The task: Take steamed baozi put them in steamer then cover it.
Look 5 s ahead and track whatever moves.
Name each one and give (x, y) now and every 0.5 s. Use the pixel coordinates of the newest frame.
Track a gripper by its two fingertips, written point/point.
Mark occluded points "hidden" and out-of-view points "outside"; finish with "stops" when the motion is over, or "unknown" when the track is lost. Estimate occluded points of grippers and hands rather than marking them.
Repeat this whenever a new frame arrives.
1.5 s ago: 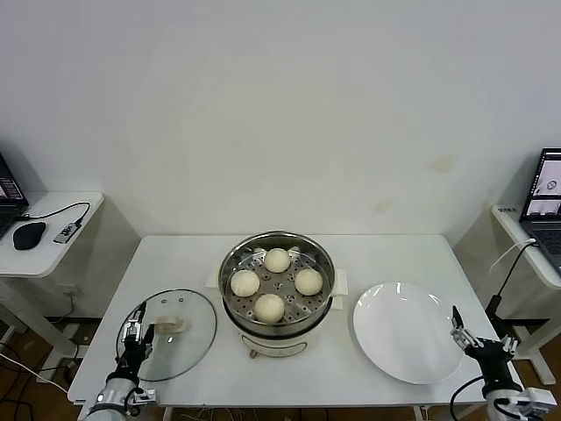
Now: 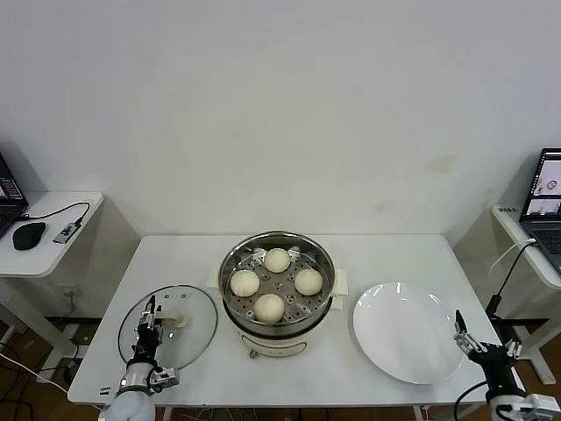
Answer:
glass lid with cream handle: (167, 328) (165, 332) (145, 328) (135, 312) (175, 288) (215, 263) (258, 257) (277, 265) (278, 273) (277, 277) (277, 278)
robot's left gripper: (155, 296)/(163, 309) (158, 306)/(159, 308) (140, 304)/(141, 306) (121, 291)/(123, 293) (133, 255)/(135, 257) (183, 230)/(185, 233) (239, 224)/(240, 226) (270, 232)/(271, 234) (272, 238)/(272, 240) (271, 246)/(271, 248) (273, 247)/(273, 249)
robot's right gripper: (502, 323)/(464, 315) (500, 321)/(462, 313) (498, 315)/(459, 307) (492, 315)/(454, 307) (488, 315)/(449, 307) (482, 324)/(444, 315) (479, 330)/(442, 320) stops

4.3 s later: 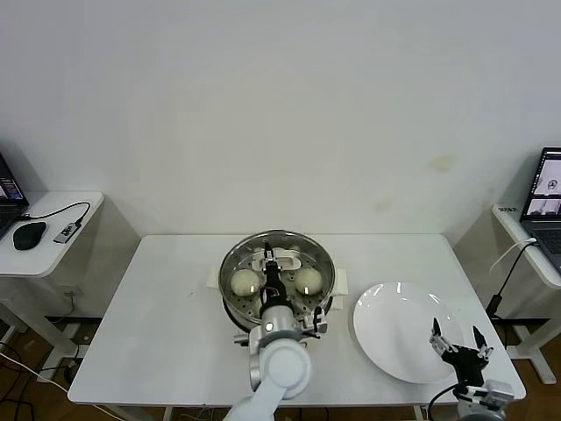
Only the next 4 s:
robot's left gripper: (271, 243)/(271, 246) (272, 247)/(272, 249) (270, 247)/(270, 249) (270, 248)/(270, 250) (269, 247)/(270, 254) (266, 242)/(273, 264) (271, 243)/(283, 269) (235, 234)/(265, 257) (153, 287)/(193, 297)
robot's right gripper: (478, 331)/(441, 322) (479, 332)/(442, 323) (480, 333)/(443, 324) (480, 333)/(443, 324) (481, 333)/(443, 324) (480, 333)/(442, 324) (477, 333)/(440, 324) (460, 328)/(423, 324) (443, 338)/(406, 337)

